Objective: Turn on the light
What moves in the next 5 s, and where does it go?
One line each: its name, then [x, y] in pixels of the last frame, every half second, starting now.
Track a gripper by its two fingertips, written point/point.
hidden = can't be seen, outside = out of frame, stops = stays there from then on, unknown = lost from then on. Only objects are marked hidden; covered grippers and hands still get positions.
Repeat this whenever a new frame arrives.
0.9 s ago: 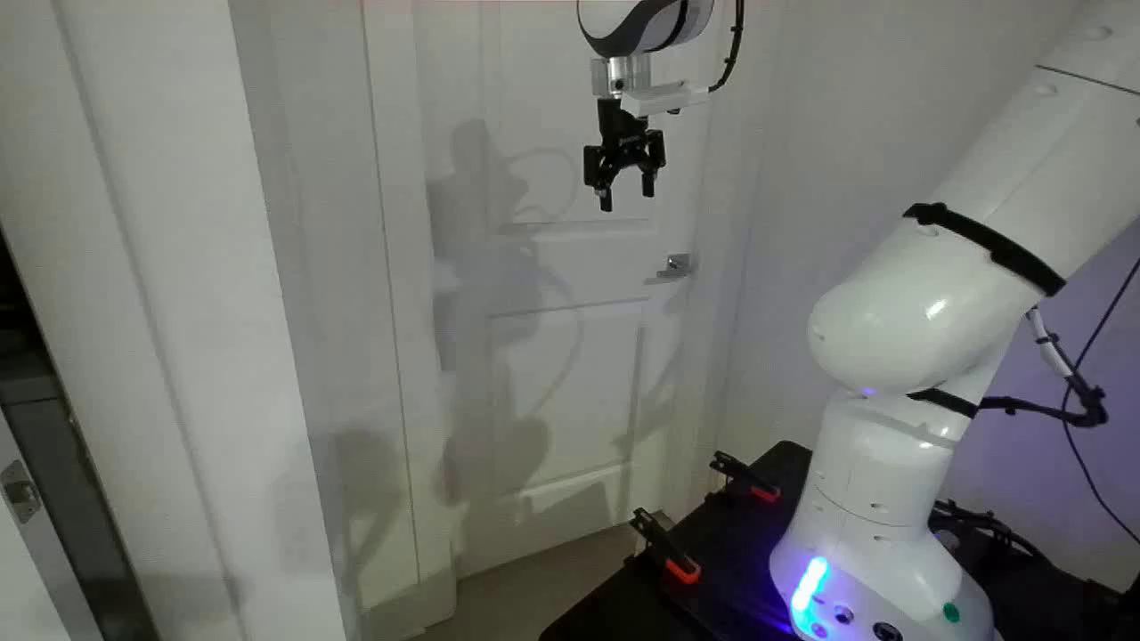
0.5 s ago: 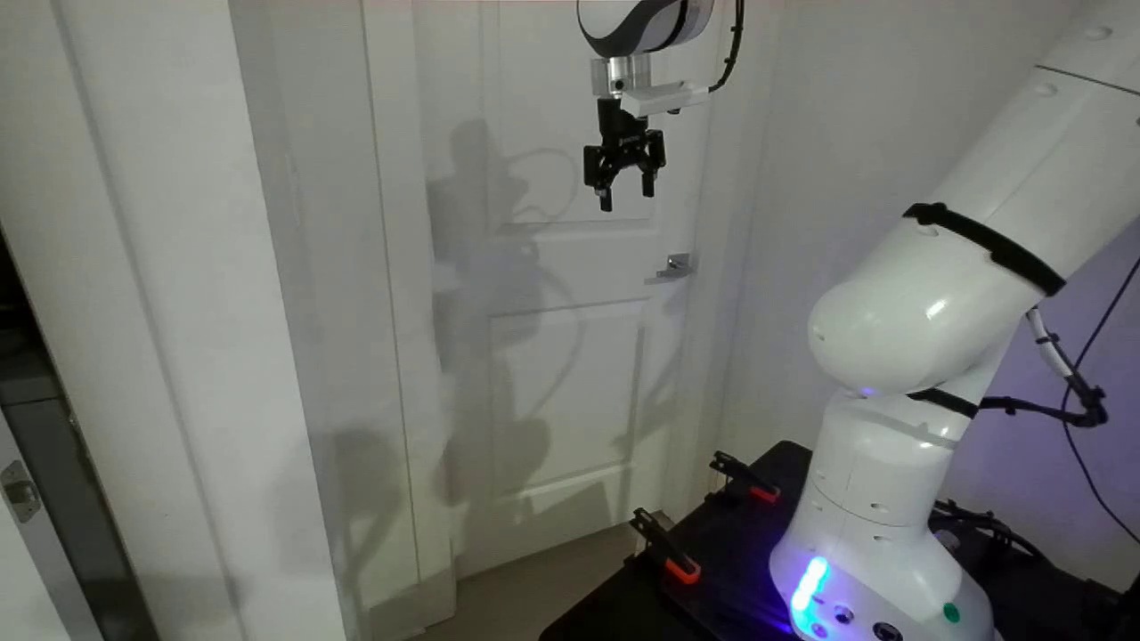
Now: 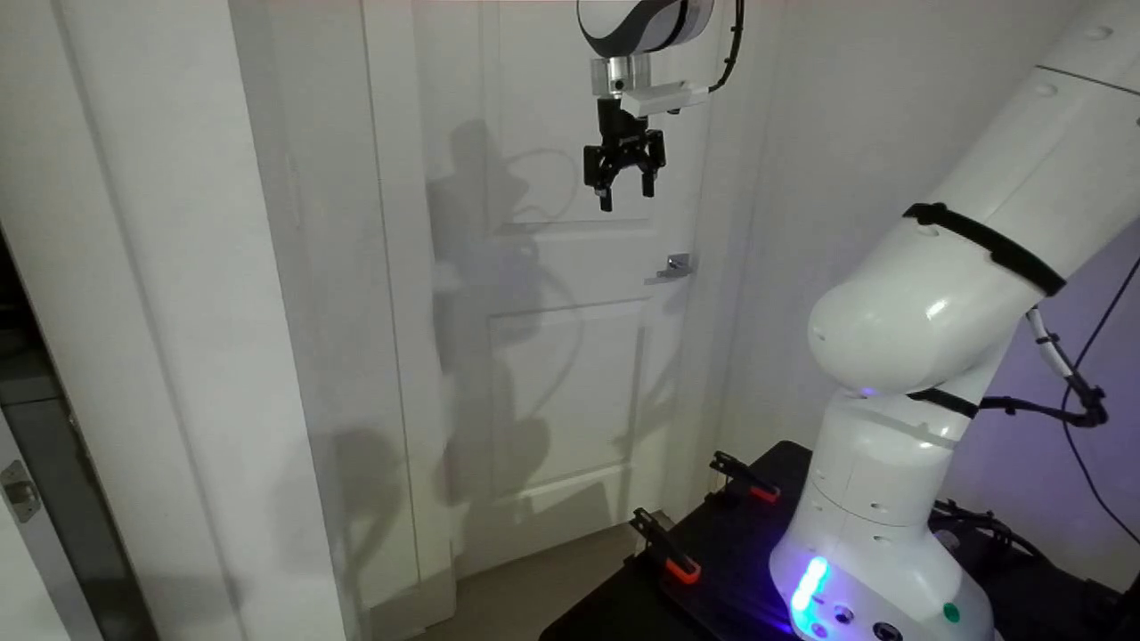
gripper: [645, 197]/[607, 210] [599, 172]/[565, 190] [542, 135]/[508, 154] [503, 141]/[472, 161] [471, 166]/[456, 183] [442, 202]/[441, 203] [422, 205]/[422, 205] [401, 197]/[400, 197] [374, 196]/[374, 196] [344, 185]/[344, 185] [334, 173]/[333, 173]

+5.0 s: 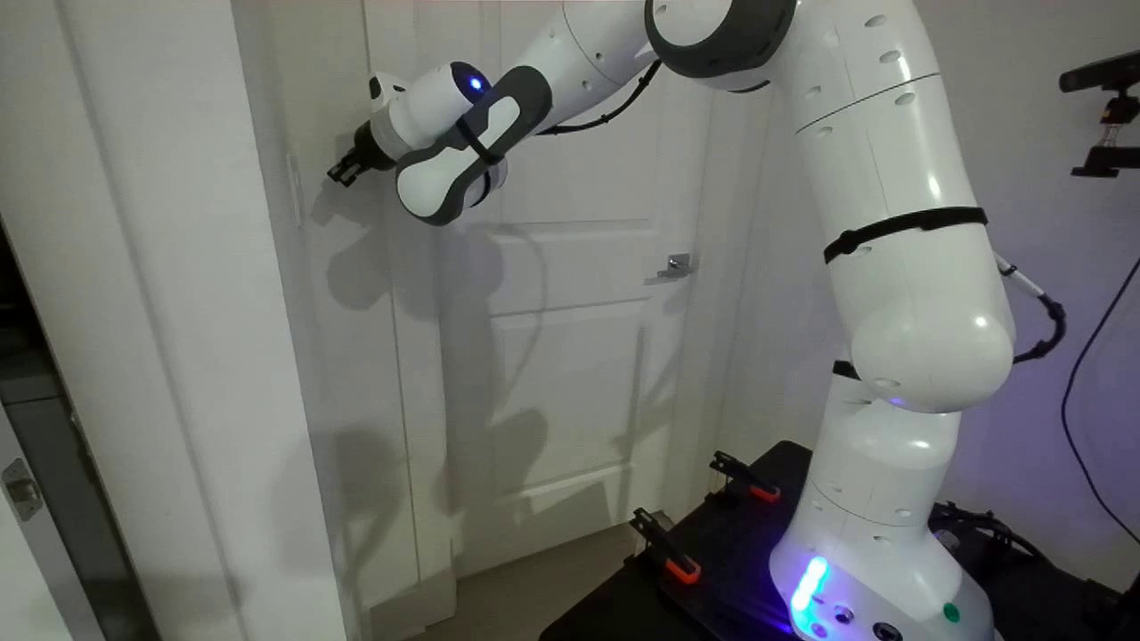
gripper: [334, 173]/[333, 173] [322, 172]/[322, 172] [311, 176]/[311, 176] [307, 177]/[307, 177] [307, 177]/[307, 177] [304, 175]/[303, 175] [304, 175]/[304, 175] [316, 179]/[316, 179] [332, 203]/[332, 203] [356, 224]/[356, 224] [393, 153]/[393, 153]

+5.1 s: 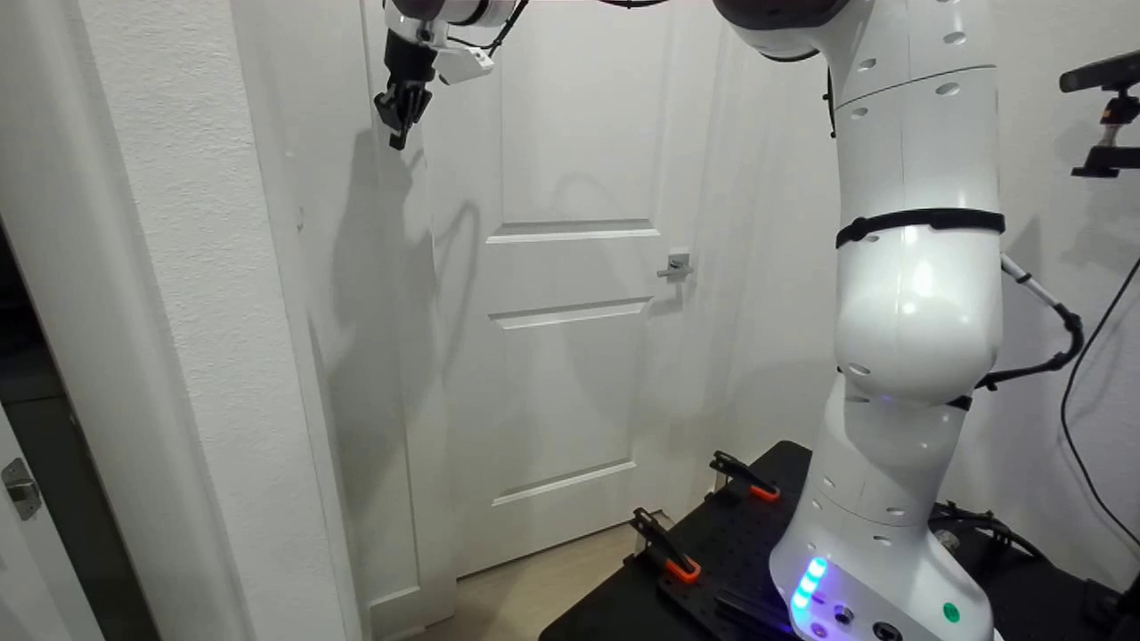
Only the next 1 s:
gripper: [396, 147]/[396, 147] [418, 143]/[410, 145] [439, 147]/[416, 152]

